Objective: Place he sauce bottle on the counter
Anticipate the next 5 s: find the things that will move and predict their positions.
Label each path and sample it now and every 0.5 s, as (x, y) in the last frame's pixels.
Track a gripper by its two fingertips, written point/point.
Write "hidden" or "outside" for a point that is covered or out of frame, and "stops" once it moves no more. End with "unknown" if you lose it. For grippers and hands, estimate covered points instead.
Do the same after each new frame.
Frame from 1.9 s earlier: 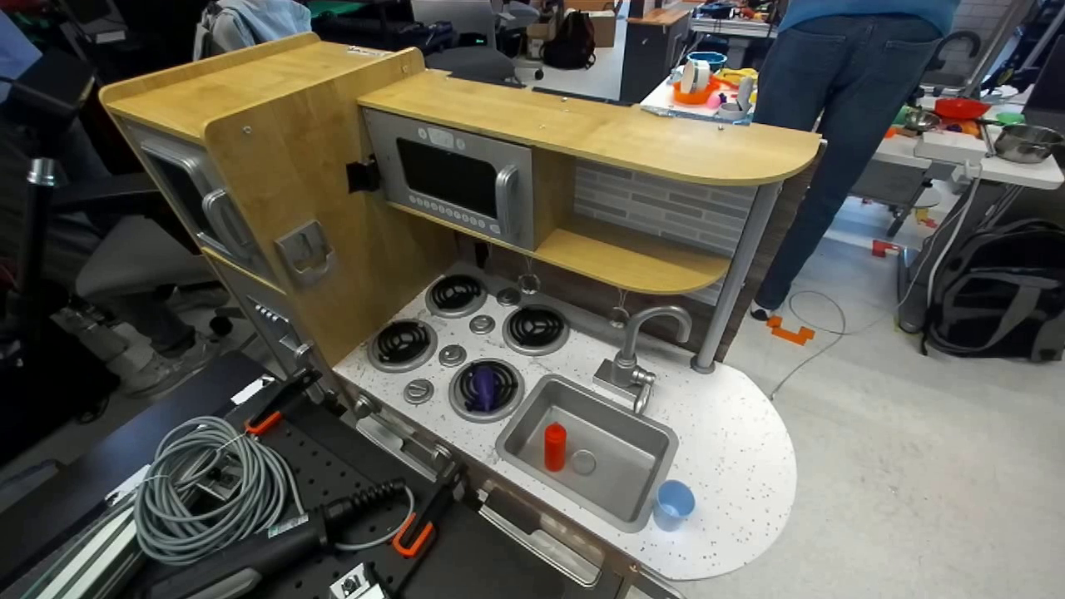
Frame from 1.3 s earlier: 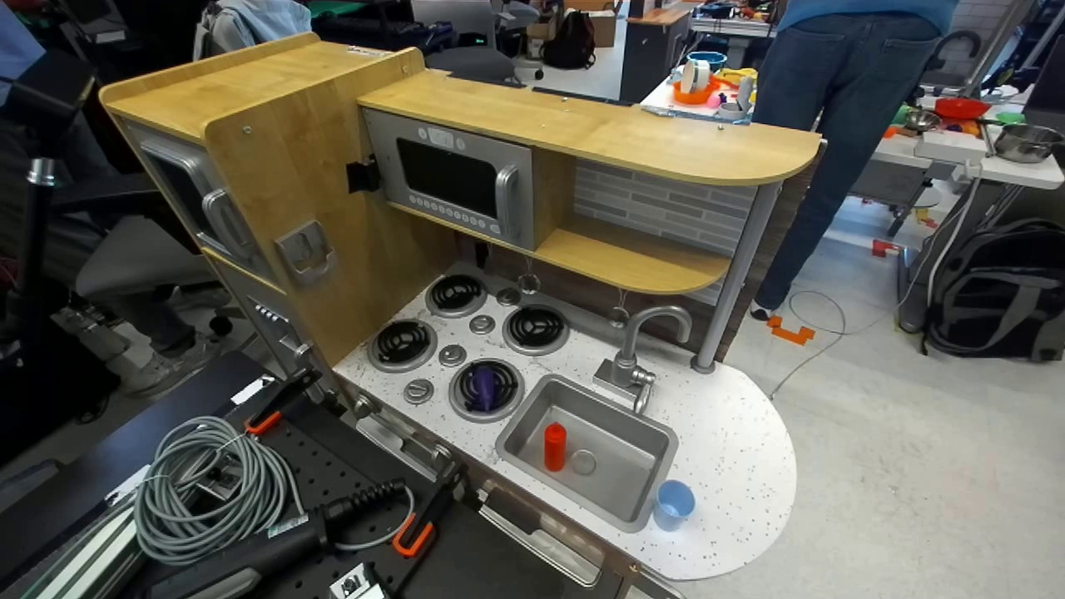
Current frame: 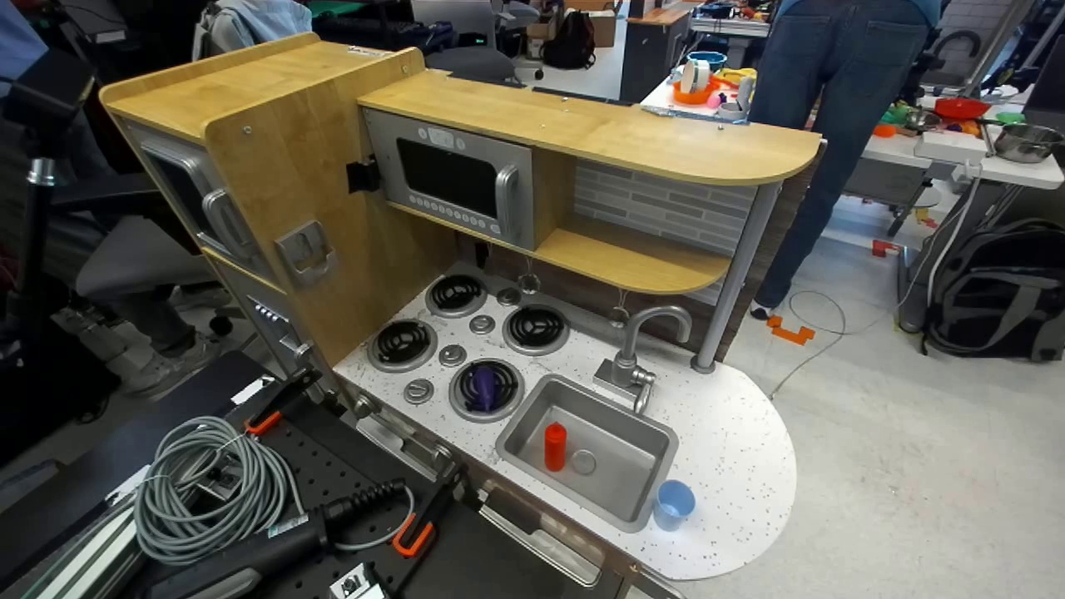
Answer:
gripper: (140, 11)/outside (356, 164)/(283, 146) (444, 239)/(379, 219) (519, 322)/(460, 300) (553, 371)/(499, 348) (577, 414)/(525, 390) (580, 449)/(531, 426) (584, 459)/(535, 438) (576, 457)/(527, 440) (578, 447)/(529, 433) (572, 443)/(541, 435)

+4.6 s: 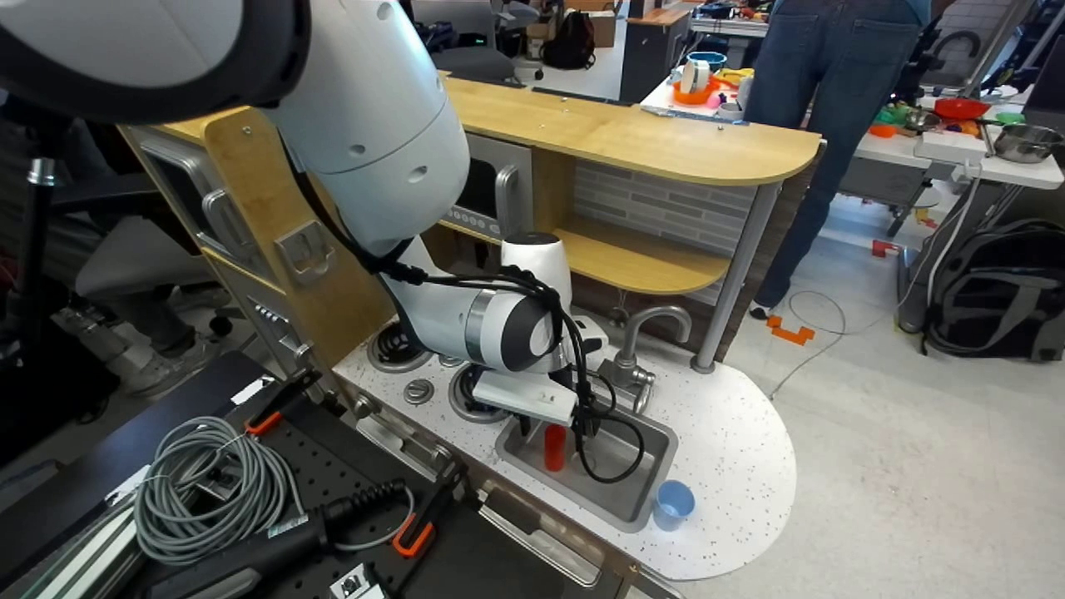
red sauce bottle: (554, 448) (555, 447) (564, 444) (604, 415) (641, 419) (674, 436) (674, 449) (675, 457) (680, 460) stops
gripper: (579, 445)/(530, 431) (569, 444)/(544, 437) (575, 442)/(556, 435) (614, 415)/(594, 404) (661, 407)/(641, 393) (689, 436)/(674, 417) (674, 460)/(666, 438) (679, 468)/(674, 446) (686, 467)/(682, 444) (680, 471)/(672, 421) (686, 439)/(668, 384)

